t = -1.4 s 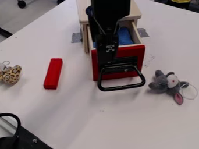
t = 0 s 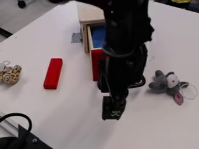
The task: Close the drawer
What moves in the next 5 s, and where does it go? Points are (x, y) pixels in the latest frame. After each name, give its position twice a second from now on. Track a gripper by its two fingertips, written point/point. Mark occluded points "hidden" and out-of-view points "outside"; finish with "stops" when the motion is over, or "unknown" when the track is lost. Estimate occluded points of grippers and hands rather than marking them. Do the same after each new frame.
red wooden drawer with black handle: (116, 54) (116, 54) (116, 54) (116, 54) (116, 54) (116, 50) (114, 44) (111, 37) (111, 35) (111, 34) (110, 33)
black robot gripper: (110, 119)/(106, 92) (113, 119)/(109, 93) (118, 118)/(114, 94) (119, 120)/(114, 97) (122, 124)/(117, 100) (126, 111)/(120, 91) (124, 99)/(118, 80) (119, 90)/(113, 72) (119, 82)/(111, 65) (120, 75)/(111, 58) (122, 67)/(111, 51)

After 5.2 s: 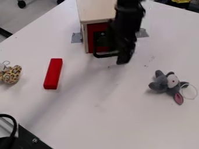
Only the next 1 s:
black robot gripper: (122, 64)/(111, 48) (112, 40)/(98, 24) (106, 26)/(90, 11)

